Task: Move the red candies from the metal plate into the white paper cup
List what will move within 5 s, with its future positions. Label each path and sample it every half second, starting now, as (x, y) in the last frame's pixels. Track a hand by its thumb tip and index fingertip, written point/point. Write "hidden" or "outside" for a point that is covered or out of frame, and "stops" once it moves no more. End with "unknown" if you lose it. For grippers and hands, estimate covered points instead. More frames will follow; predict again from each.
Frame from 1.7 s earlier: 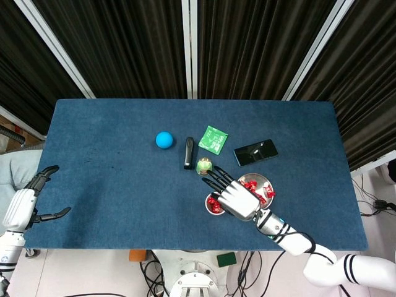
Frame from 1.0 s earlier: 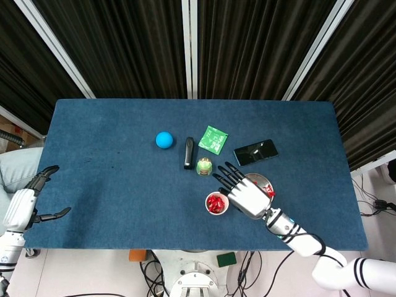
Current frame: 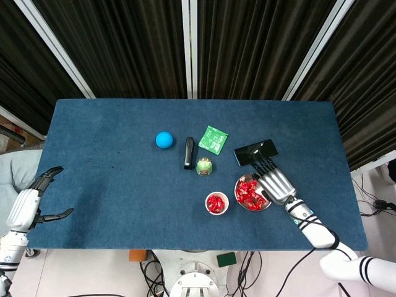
red wrapped candy: (251, 184) (250, 184) (249, 184) (250, 184) (252, 184) (249, 182) (222, 197) (216, 199) stops
right robot hand: (262, 192)/(252, 176) (257, 191)/(246, 177) (255, 192)/(243, 178) (257, 192)/(246, 178) (257, 191)/(253, 178) (251, 186)/(246, 174) (228, 198)/(220, 188) (220, 200)/(211, 192) (238, 194)/(227, 180) (257, 195)/(247, 180) (259, 195)/(252, 183)

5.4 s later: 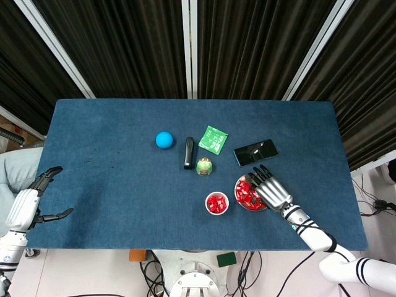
red wrapped candy: (251, 192) (252, 191) (252, 191) (241, 188) (218, 197) stops
right robot hand: (256, 194)/(251, 184) (252, 194)/(252, 186) (252, 194)/(252, 184) (243, 192)/(236, 180) (223, 200)/(214, 191) (223, 199)/(211, 188) (245, 193)/(235, 178) (255, 197)/(246, 183) (252, 199)/(243, 184) stops

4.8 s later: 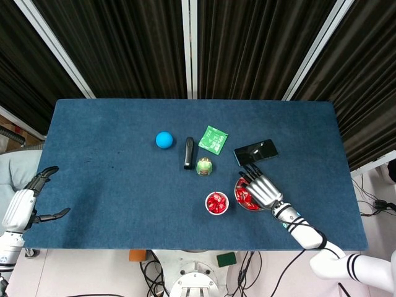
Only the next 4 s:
red wrapped candy: (245, 191) (245, 191) (246, 191) (246, 189) (236, 194) (223, 203) (219, 203) (212, 201) (211, 203)
right robot hand: (251, 198)/(242, 184) (250, 197)/(242, 185) (250, 197)/(242, 185) (250, 195)/(241, 182) (241, 199)/(230, 186) (229, 205)/(218, 195) (224, 205)/(214, 195) (219, 202)/(209, 193) (220, 201)/(209, 191)

